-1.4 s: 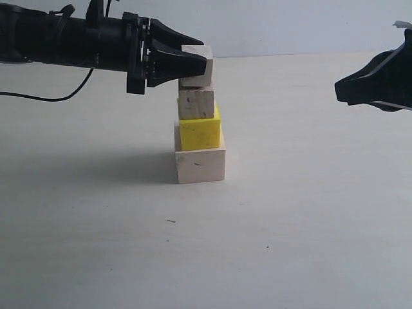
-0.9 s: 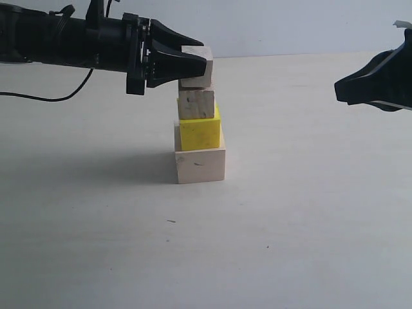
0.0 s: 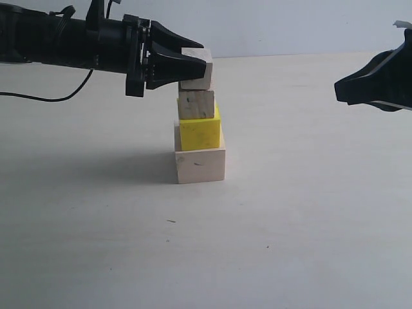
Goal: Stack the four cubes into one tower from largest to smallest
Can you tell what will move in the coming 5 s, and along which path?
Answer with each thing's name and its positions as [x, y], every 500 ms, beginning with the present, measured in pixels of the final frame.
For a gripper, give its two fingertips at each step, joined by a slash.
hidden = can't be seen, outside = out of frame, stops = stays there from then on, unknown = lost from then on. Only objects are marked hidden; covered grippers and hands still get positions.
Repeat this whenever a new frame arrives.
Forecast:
robot's left gripper: [204, 55]/[207, 73] [203, 56]/[206, 75] [202, 50]/[208, 77] [203, 42]/[210, 69] outside/[190, 22] outside outside stops
robot's right gripper: [336, 92]/[336, 91] [336, 92]/[336, 91] [336, 92]/[336, 92] [336, 92]/[336, 92] [336, 92]/[336, 92] [339, 73]/[339, 73] outside outside stops

